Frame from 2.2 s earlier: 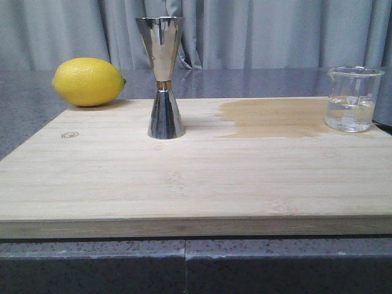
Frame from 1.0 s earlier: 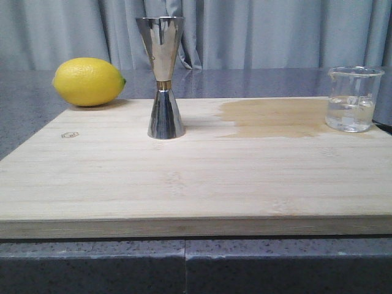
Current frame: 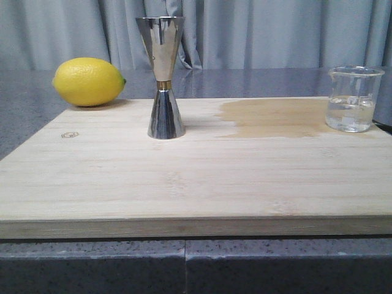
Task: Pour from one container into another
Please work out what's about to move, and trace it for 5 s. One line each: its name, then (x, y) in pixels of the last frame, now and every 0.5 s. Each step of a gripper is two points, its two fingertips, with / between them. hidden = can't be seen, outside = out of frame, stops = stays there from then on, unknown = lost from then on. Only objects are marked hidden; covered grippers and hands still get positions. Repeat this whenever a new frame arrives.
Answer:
robot's left gripper: outside outside outside outside outside outside (115, 3)/(116, 3) (82, 40)/(82, 40) (56, 40)/(56, 40) (85, 63)/(85, 63) (110, 57)/(112, 64)

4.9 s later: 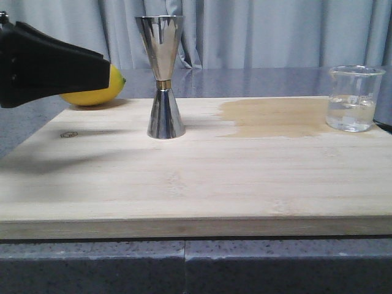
robot's left gripper: (104, 63)/(105, 69) (125, 44)/(131, 47) (132, 82)/(140, 86) (137, 81)/(145, 85) (151, 76)/(160, 81) (166, 98)/(177, 102) (177, 79)/(188, 83) (183, 99)/(194, 103) (184, 99)/(192, 101) (185, 96)/(191, 97) (188, 96)/(193, 97)

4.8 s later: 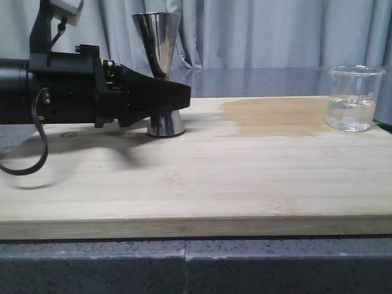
steel double-cone jigger: (162, 75) (164, 70) (163, 49) (163, 49) (163, 49) (163, 50) (163, 50) (163, 52) stops
robot's left gripper: (186, 96)/(192, 98) (189, 91)/(194, 94) (188, 65)/(193, 67) (189, 64)/(193, 66) (189, 65)/(193, 67) (189, 65)/(193, 67) (189, 65)/(193, 68) (189, 67)/(194, 69) stops
robot's right gripper: outside outside outside outside (387, 87)/outside (334, 108)/(377, 103) (322, 105)/(364, 101) (318, 103)/(359, 99) (326, 102)/(364, 98) (323, 98)/(361, 95) (320, 90)/(358, 87)

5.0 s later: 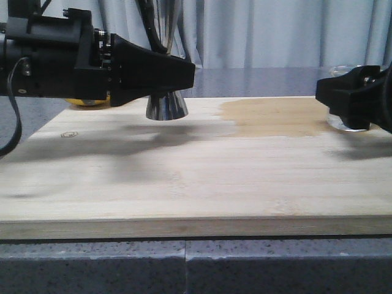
small glass beaker: (353, 99) (353, 98) (353, 98) (353, 98) (334, 90) (305, 44) (276, 6) hidden hidden hidden hidden
robot's left gripper: (190, 70)/(194, 72) (190, 70)/(194, 72) (190, 70)/(194, 72) (190, 70)/(194, 72) (190, 70)/(194, 73) (190, 71)/(194, 74) (190, 72)/(194, 74) (191, 76)/(194, 79) stops
robot's right gripper: (320, 90)/(358, 87) (320, 90)/(358, 87) (324, 89)/(354, 87) (324, 89)/(353, 87) (309, 87)/(336, 83) (277, 36)/(304, 30) outside outside outside outside outside

